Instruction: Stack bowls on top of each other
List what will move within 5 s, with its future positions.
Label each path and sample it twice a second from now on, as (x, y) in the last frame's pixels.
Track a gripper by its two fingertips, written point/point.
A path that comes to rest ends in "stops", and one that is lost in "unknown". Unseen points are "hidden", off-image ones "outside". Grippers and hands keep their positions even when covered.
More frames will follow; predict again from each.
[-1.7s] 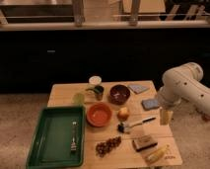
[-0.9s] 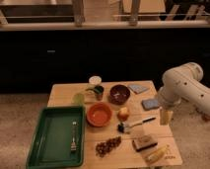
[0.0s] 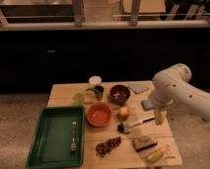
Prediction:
robot's right gripper: (158, 122)/(150, 99) (155, 121)/(145, 99) (153, 118)/(141, 97) (148, 115)/(138, 95) (143, 112)/(134, 93) (139, 110)/(132, 91) (137, 108)/(131, 89) (136, 106)/(130, 88) (133, 104)/(128, 86) (131, 102)/(126, 84) (130, 101)/(125, 83)

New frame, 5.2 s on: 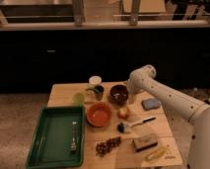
robot's right gripper: (129, 101)/(124, 83) (128, 100)/(123, 83) (127, 98)/(123, 83) (126, 97)/(123, 85) (126, 95)/(122, 83) (124, 92)/(121, 86) (125, 97)/(118, 82) (129, 98)/(116, 82) (131, 100)/(118, 85) (133, 102)/(120, 88) (135, 103)/(122, 89)

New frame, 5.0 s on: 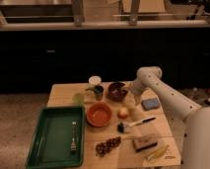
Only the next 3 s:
robot's right gripper: (135, 103)/(122, 89) (134, 105)/(121, 91) (133, 105)/(120, 92) (130, 103)/(122, 95) (127, 99)/(126, 98) stops

